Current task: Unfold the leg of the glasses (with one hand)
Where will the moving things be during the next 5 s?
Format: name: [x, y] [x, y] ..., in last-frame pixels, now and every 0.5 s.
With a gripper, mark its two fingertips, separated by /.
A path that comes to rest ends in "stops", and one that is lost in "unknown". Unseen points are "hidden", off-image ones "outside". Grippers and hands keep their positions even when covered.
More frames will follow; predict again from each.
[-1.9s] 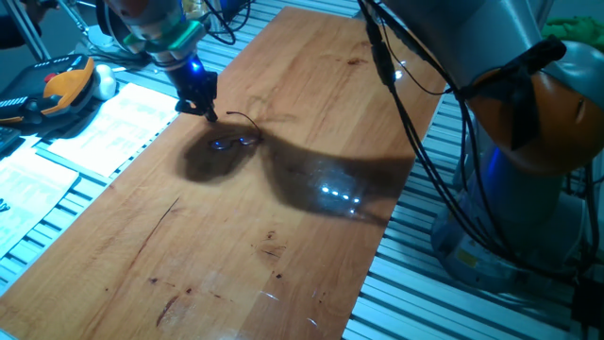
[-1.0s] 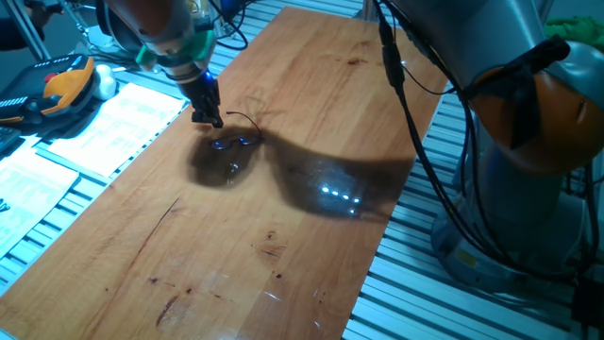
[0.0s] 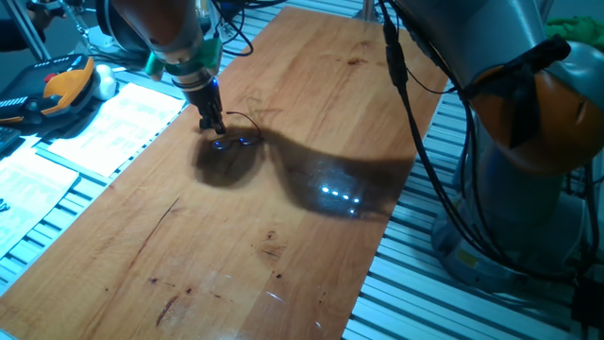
thin-framed glasses: [237, 136] [237, 136] [237, 136] [237, 136] [237, 136] [237, 136] [237, 137] [237, 138] [236, 135] [233, 126] [231, 116]
gripper: [219, 130]/[219, 130] [220, 131]/[221, 129] [222, 135]/[222, 132] [222, 139]/[223, 129] [222, 140]/[223, 131] [223, 139]/[224, 132] [223, 138]/[223, 135] [223, 138]/[224, 135] [223, 133]/[223, 133] [219, 116]/[219, 115] [216, 106]/[216, 105]

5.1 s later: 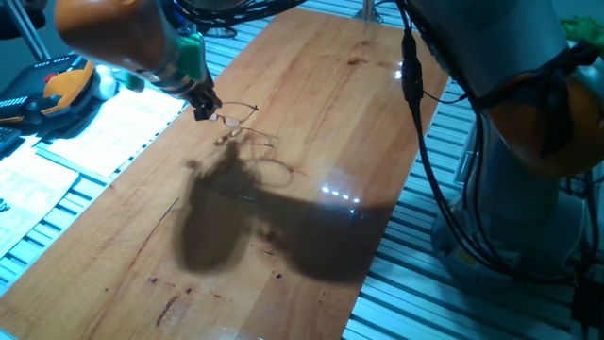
thin-framed glasses: [230, 114] [229, 114] [227, 115] [226, 117] [226, 119] [225, 121] [210, 129] [210, 130] [212, 137] [215, 143] [217, 145]
gripper: [216, 104]/[216, 103] [214, 104]/[214, 103] [212, 106]/[212, 105] [212, 108]/[211, 107] [212, 109]/[211, 109] [212, 111]/[212, 110] [214, 115]/[213, 111] [215, 117]/[215, 113] [218, 123]/[218, 119] [225, 139]/[226, 129] [226, 141]/[230, 129]

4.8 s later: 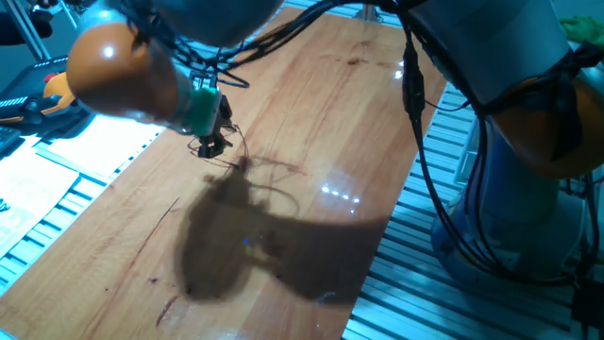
gripper: [226, 141]/[230, 129] [224, 135]/[226, 130] [221, 136]/[221, 136] [218, 144]/[218, 144] [215, 146]/[215, 146] [214, 149]/[214, 149] [214, 154]/[214, 154] [212, 159]/[212, 159] [209, 161]/[209, 161] [207, 163]/[207, 163] [205, 164]/[205, 164]

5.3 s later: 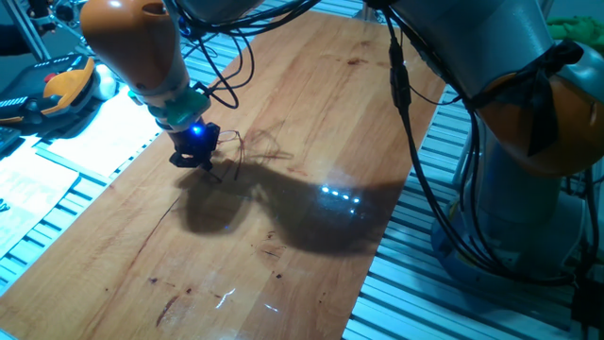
thin-framed glasses: [211, 153] [209, 161] [207, 163] [207, 163] [207, 163] [207, 163] [207, 163] [207, 163] [210, 163] [213, 163] [218, 163]
gripper: [205, 165]/[205, 165] [200, 172]/[209, 165] [190, 176]/[213, 159] [187, 177]/[214, 157] [191, 169]/[215, 151] [199, 165]/[215, 154] [211, 165]/[213, 163] [215, 170]/[215, 170] [223, 171]/[223, 171] [234, 164]/[234, 164] [239, 158]/[239, 158]

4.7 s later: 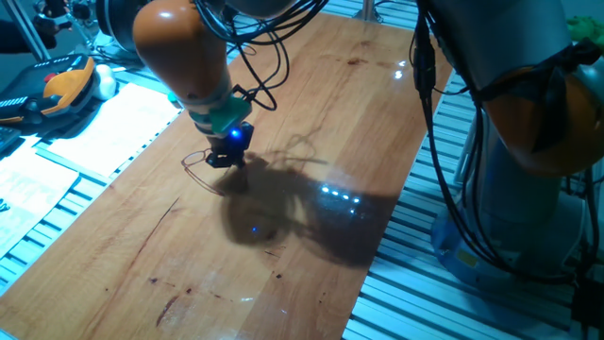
thin-framed glasses: [214, 163] [221, 163] [228, 162] [228, 162] [228, 162] [226, 166] stops
gripper: [237, 163]/[237, 163] [241, 153]/[241, 153] [241, 146]/[241, 146] [237, 159]/[237, 159] [234, 163]/[234, 163] [229, 175]/[229, 175] [223, 188]/[223, 188] [228, 172]/[228, 172] [225, 156]/[225, 156] [222, 142]/[222, 142] [227, 127]/[227, 127]

